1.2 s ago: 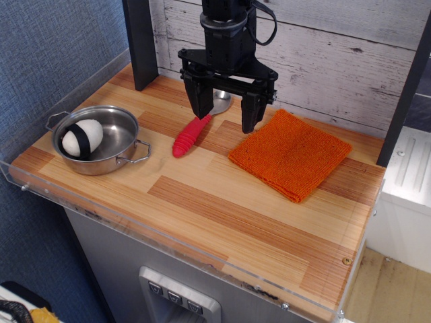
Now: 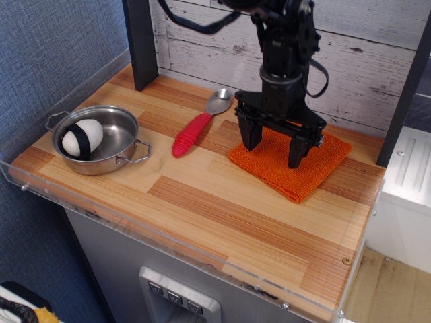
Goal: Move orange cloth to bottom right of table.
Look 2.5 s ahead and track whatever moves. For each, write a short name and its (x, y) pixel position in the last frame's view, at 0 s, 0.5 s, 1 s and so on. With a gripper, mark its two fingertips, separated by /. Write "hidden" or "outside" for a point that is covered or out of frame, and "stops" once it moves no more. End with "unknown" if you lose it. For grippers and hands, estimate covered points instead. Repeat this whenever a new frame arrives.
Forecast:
orange cloth: (290, 155) (294, 155) (298, 155) (283, 181) (254, 225) (248, 231)
black robot gripper: (251, 150)/(293, 168) (258, 151)/(298, 168) (266, 152)/(303, 169) (250, 177)/(288, 196) (219, 219)/(260, 242) (212, 229)/(255, 253)

